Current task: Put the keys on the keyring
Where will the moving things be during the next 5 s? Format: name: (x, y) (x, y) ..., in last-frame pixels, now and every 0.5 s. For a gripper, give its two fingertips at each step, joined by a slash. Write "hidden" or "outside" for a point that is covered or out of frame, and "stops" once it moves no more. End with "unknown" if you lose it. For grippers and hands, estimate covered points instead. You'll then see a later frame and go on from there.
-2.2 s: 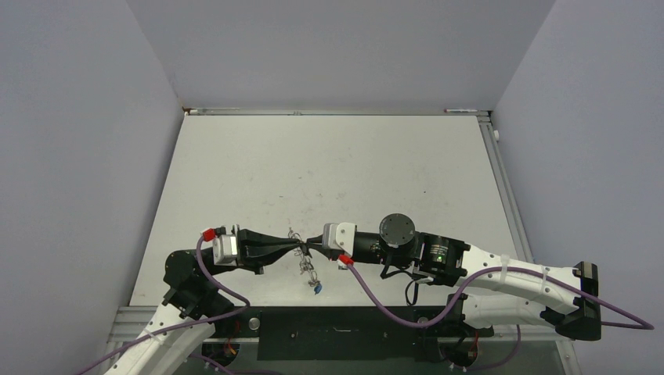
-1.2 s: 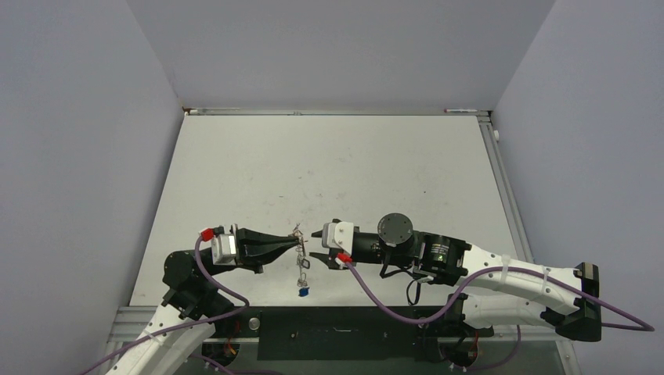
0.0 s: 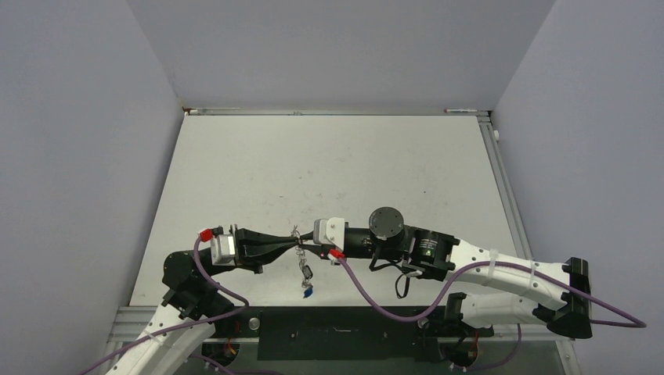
metal keyring with small rings: (301, 254) (299, 250) (300, 251) (298, 250) (301, 249) (305, 251) (308, 259) (311, 266) stops
blue-headed key: (307, 291) (314, 283) (315, 285) (312, 284) (315, 282) (318, 283) (314, 291) (312, 298) (322, 285) (324, 292) (327, 289)
black key tag: (307, 271) (302, 266) (301, 270) (300, 267) (301, 268) (304, 271) (305, 279) (306, 287) hidden hidden hidden
robot's left gripper: (297, 238)/(298, 240) (297, 237)/(298, 240) (297, 237)/(297, 240) (297, 237)/(297, 240) (293, 234)/(295, 243) (287, 224)/(295, 249) (297, 225)/(303, 247) (304, 236)/(307, 251) (310, 244)/(311, 255) stops
robot's right gripper: (299, 244)/(300, 237) (299, 240)/(300, 232) (300, 240)/(300, 229) (299, 239)/(299, 233) (300, 238)/(300, 234) (310, 226)/(310, 222) (323, 233)/(323, 230) (316, 246)/(316, 243) (314, 249)/(313, 246) stops

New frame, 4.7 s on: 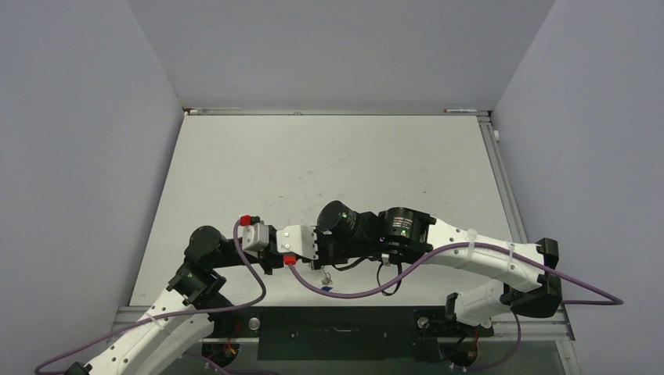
metal keyring with small rings: (316, 262) (311, 263) (305, 261) (299, 261) (299, 261) (301, 260) (300, 260) (298, 261) stops
blue-headed key: (327, 286) (326, 291) (320, 292) (312, 293) (315, 292) (319, 291) (316, 293) (315, 291) (314, 293) (295, 298) (298, 299)
black key tag: hidden hidden hidden (296, 276) (297, 276) (304, 271) (306, 269) (302, 270) (308, 270) (305, 274) (303, 276)
robot's left gripper: (312, 248)/(312, 252) (310, 249)/(310, 252) (303, 246)/(304, 249) (297, 247)/(297, 250) stops
robot's right gripper: (314, 252)/(313, 249) (315, 251)/(315, 233) (319, 244)/(320, 225) (309, 251)/(309, 234) (303, 252)/(303, 240) (300, 250)/(300, 245) (300, 249)/(300, 245) (300, 249)/(300, 245) (300, 250)/(299, 246) (298, 251)/(297, 247) (301, 254)/(300, 240)

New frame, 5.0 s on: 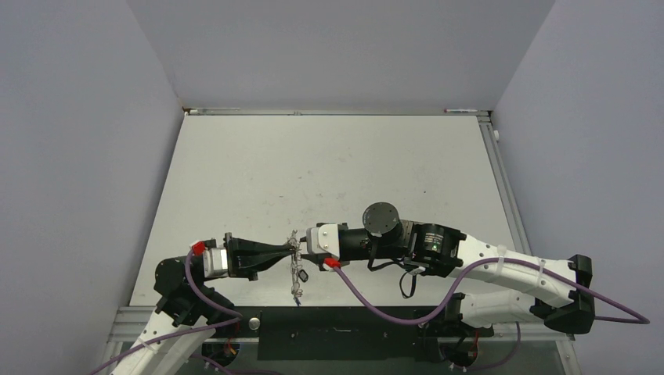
metal keyring with small rings: (295, 263) (292, 261) (289, 258) (298, 248) (295, 226) (309, 241) (302, 251) (314, 253) (312, 255) (312, 258) (310, 260)
blue-headed key: (298, 299) (299, 298) (300, 296) (311, 283) (301, 252) (310, 268) (304, 275) (335, 276) (336, 276) (332, 283) (327, 287)
black key tag: (303, 276) (297, 277) (292, 279) (301, 268) (305, 238) hidden hidden (314, 268) stops
robot's left gripper: (294, 246)/(294, 249) (293, 245)/(293, 248) (291, 245)/(292, 248) (284, 233)/(291, 258) (281, 223)/(290, 246) (286, 222)/(294, 241) (293, 226)/(298, 241) (301, 233)/(303, 242) (303, 237)/(305, 243) (305, 239)/(306, 242) (305, 242)/(306, 245)
robot's right gripper: (301, 254)/(300, 240) (296, 254)/(295, 243) (291, 250)/(291, 245) (303, 232)/(302, 228) (296, 208)/(297, 204) (320, 225)/(320, 221) (311, 238)/(311, 235) (308, 243)/(307, 239) (308, 244)/(307, 240) (308, 244)/(308, 240) (309, 250)/(306, 230)

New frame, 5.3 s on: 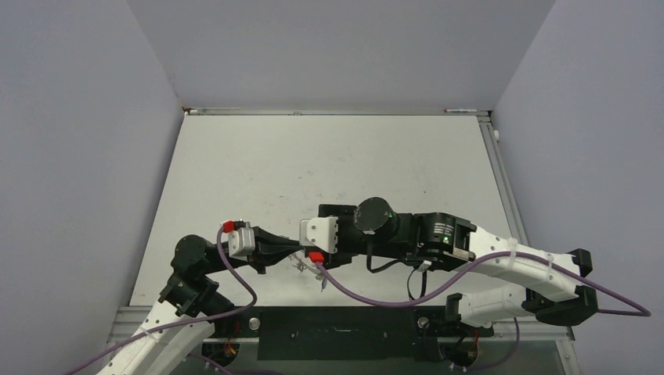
metal keyring with small rings: (305, 260) (301, 258) (299, 259) (298, 258) (298, 256) (298, 256) (297, 255) (293, 255) (295, 254) (289, 253) (286, 252)
blue-headed key: (323, 284) (318, 287) (308, 296) (301, 293) (304, 291) (311, 291) (305, 289) (302, 290) (312, 282) (304, 283) (296, 283)
black key tag: (306, 265) (301, 267) (307, 277) (308, 271) (304, 271) (301, 274) (303, 266) (302, 267) (297, 269) (289, 269) (287, 263)
robot's left gripper: (303, 243)/(303, 245) (298, 240)/(298, 243) (296, 241)/(296, 244) (295, 241)/(295, 243) (294, 240)/(295, 243) (294, 240)/(295, 243) (294, 240)/(294, 243) (293, 238)/(294, 241) (290, 232)/(290, 235) (286, 227)/(287, 229) (284, 225)/(285, 227)
robot's right gripper: (317, 245)/(317, 218) (312, 243)/(313, 223) (304, 242)/(304, 225) (302, 245)/(302, 229) (300, 253)/(298, 237) (298, 251)/(297, 239) (297, 246)/(297, 242) (295, 245)/(295, 241) (297, 239)/(297, 235) (288, 239)/(288, 235) (283, 240)/(284, 237)

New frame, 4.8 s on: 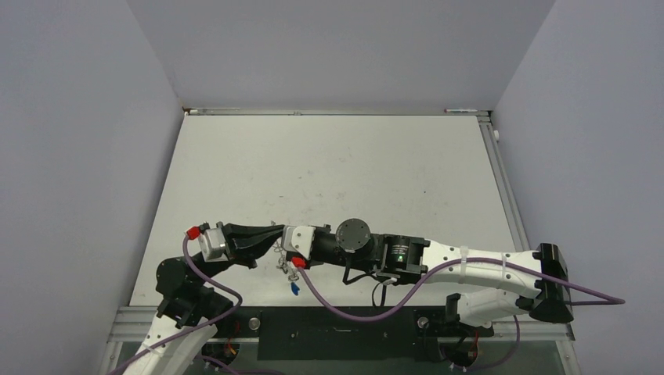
blue-headed key: (295, 286) (298, 283) (299, 283) hidden hidden hidden hidden hidden (295, 289) (288, 295) (282, 298)
robot's left gripper: (284, 225)/(286, 227) (284, 225)/(285, 227) (283, 224)/(284, 226) (283, 221)/(284, 224) (282, 220)/(283, 223) (283, 222)/(284, 224) (285, 222)/(286, 224) (285, 225)/(286, 228) (284, 238)/(284, 241) (282, 238)/(282, 241) (279, 235)/(280, 237)
robot's right gripper: (283, 240)/(284, 237) (285, 240)/(285, 236) (286, 240)/(287, 236) (285, 234)/(286, 231) (285, 226)/(286, 223) (288, 229)/(289, 225) (288, 230)/(290, 226) (308, 219)/(317, 195) (310, 229)/(312, 207) (300, 239)/(299, 219) (288, 248)/(286, 231)

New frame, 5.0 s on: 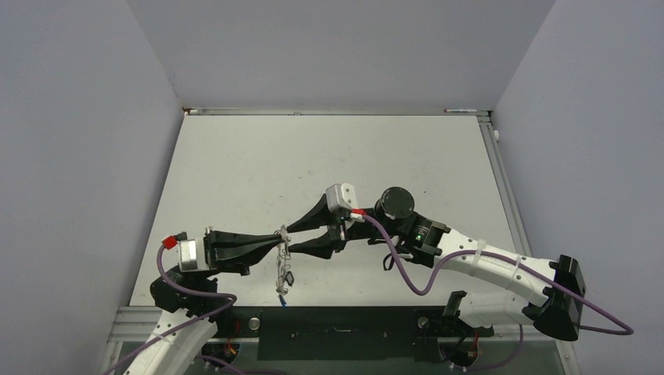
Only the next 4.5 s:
metal keyring with small rings: (283, 259) (284, 254) (284, 254) (283, 255) (282, 256) (279, 256) (278, 253) (290, 239) (310, 251) (307, 262)
blue-headed key: (282, 298) (287, 290) (288, 290) (290, 292) (292, 294) (291, 294) (289, 290) (293, 274) (306, 279) (304, 292)
black key tag: (289, 279) (296, 266) (291, 268) (287, 272) (284, 275) (281, 276) (280, 272) (292, 251) (322, 261) (316, 278)
robot's left gripper: (279, 235)/(280, 238) (278, 233)/(279, 236) (278, 231)/(279, 234) (277, 231)/(278, 234) (277, 231)/(277, 234) (275, 231)/(276, 234) (275, 231)/(276, 234) (272, 221)/(279, 242) (304, 238)/(305, 255) (302, 236)/(305, 252)
robot's right gripper: (288, 247)/(287, 230) (286, 241)/(286, 237) (289, 251)/(288, 235) (286, 243)/(285, 230) (280, 242)/(279, 233) (276, 243)/(276, 232) (275, 241)/(275, 236) (288, 227)/(288, 223) (309, 235)/(309, 231) (310, 245)/(310, 241)

